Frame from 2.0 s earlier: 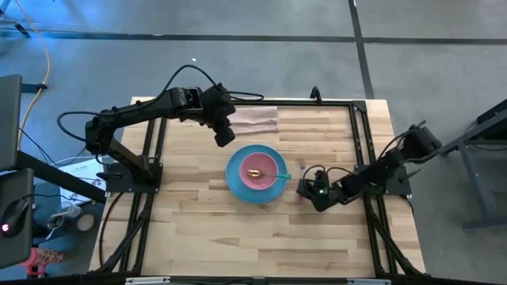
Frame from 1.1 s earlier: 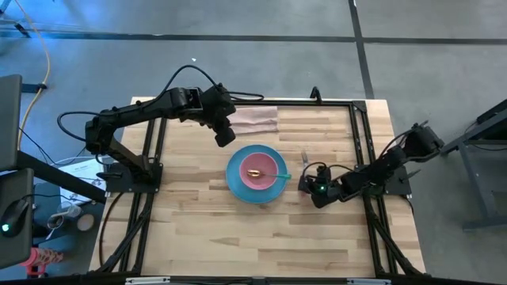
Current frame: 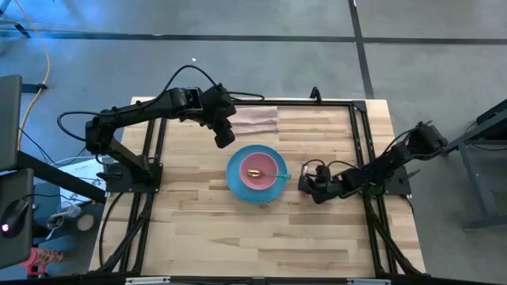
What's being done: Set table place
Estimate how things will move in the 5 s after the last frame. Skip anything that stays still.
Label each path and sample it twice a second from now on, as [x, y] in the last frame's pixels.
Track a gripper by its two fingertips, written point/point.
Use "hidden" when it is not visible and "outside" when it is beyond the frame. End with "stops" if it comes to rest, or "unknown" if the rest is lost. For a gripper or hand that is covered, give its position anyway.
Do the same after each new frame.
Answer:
robot's right gripper: [301, 189]/[303, 190] [302, 190]/[304, 191] [303, 192]/[305, 192] [308, 192]/[310, 192] [310, 193]/[312, 193] [313, 188]/[316, 188] [307, 192]/[310, 191] [305, 188]/[312, 186] [306, 176]/[312, 175] [318, 189]/[318, 189] [314, 193]/[314, 193]

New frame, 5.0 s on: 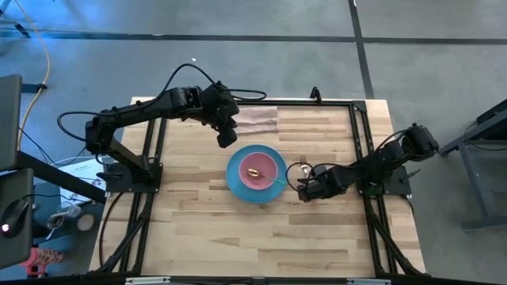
fork with pink handle: [309, 178] [307, 178] [306, 178] [306, 178] [304, 177] [300, 176] stops
robot's left gripper: [235, 124]/[236, 126] [235, 123]/[236, 126] [232, 125]/[232, 128] [230, 126]/[231, 128] [230, 126]/[231, 128] [230, 126]/[231, 128] [228, 126]/[229, 129] [228, 134]/[228, 135] [212, 151]/[212, 151] [207, 156]/[207, 156] [207, 161]/[207, 161]
robot's right gripper: [314, 193]/[314, 193] [313, 193]/[313, 193] [316, 186]/[316, 186] [308, 176]/[308, 176] [307, 175]/[307, 175] [304, 171]/[304, 171] [307, 168]/[307, 168] [318, 143]/[318, 143] [334, 135]/[334, 135] [327, 150]/[327, 150] [321, 159]/[321, 159]

